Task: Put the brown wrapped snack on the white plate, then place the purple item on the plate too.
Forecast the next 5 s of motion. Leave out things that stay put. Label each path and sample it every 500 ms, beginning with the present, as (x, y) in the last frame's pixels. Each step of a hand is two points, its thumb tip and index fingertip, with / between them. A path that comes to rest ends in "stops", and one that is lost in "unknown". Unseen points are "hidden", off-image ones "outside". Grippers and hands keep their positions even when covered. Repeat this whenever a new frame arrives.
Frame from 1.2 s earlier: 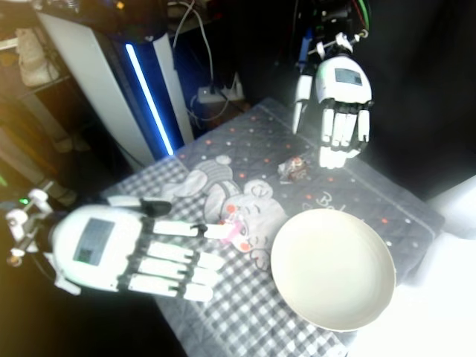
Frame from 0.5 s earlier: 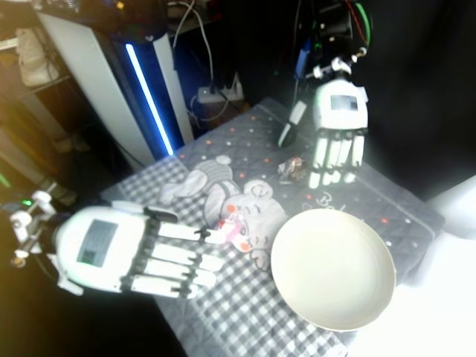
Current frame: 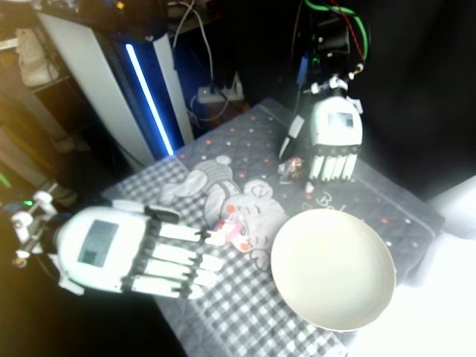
brown wrapped snack: (293, 170) (301, 168) (316, 189) (317, 223) (313, 235) (313, 235) (313, 235) (313, 235) (313, 235) (313, 235) hidden
left robot hand: (178, 218)/(225, 239) (179, 218)/(225, 241) (183, 221)/(227, 243) (201, 216)/(249, 227) (212, 214)/(260, 214) (215, 219)/(256, 218) (222, 227)/(249, 231) (256, 243)/(283, 248) (297, 264)/(328, 271) (292, 238)/(366, 245) (227, 194)/(296, 196)
right robot hand: (280, 158)/(309, 191) (297, 159)/(314, 187) (317, 179)/(330, 204) (324, 195)/(367, 234) (316, 178)/(369, 222) (305, 158)/(351, 197) (300, 155)/(346, 192) (299, 155)/(345, 192) (298, 155)/(344, 193) (300, 146)/(347, 180) (297, 111)/(350, 132)

